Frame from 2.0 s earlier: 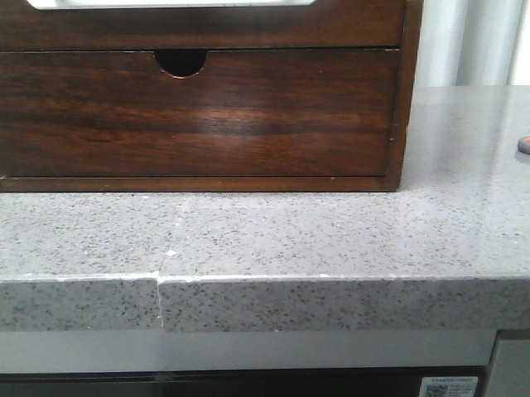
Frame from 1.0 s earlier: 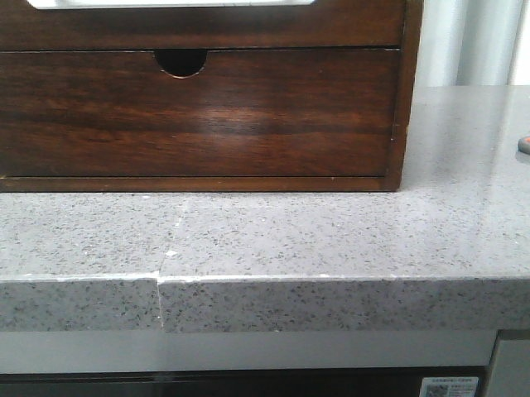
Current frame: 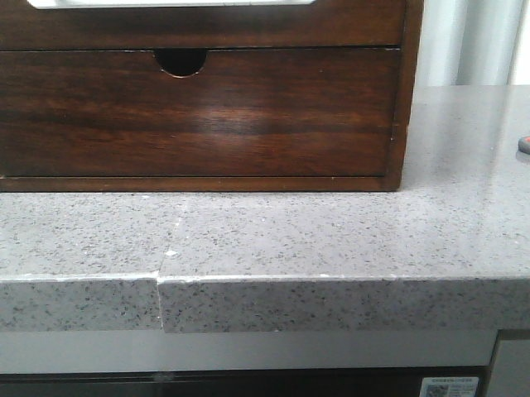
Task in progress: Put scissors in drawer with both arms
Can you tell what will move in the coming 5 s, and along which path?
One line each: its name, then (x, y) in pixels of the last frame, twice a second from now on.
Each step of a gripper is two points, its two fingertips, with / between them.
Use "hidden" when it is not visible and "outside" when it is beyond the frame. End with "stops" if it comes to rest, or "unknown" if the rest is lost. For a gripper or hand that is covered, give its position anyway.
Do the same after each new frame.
left gripper: outside outside outside outside outside outside (6, 20)/(2, 13) (85, 38)/(79, 27) (94, 26)/(86, 15) (98, 13)/(90, 2) (98, 11)/(89, 2)

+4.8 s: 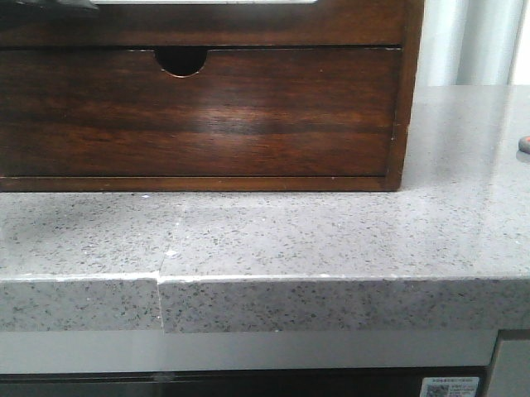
dark wooden drawer with white handle: (200, 22) (200, 22) (211, 28) (221, 34) (232, 40) stops

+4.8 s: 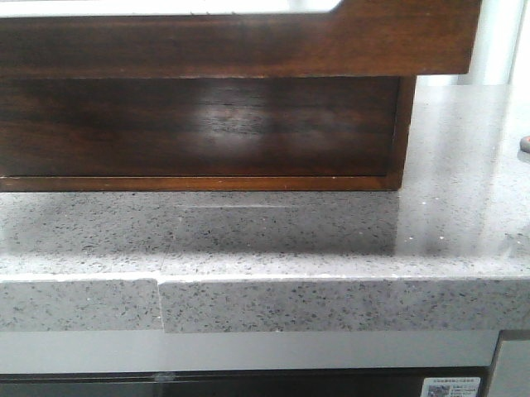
grey and orange scissors: (525, 146) (526, 144) (528, 142) (528, 133) (528, 121) hidden hidden hidden hidden hidden hidden

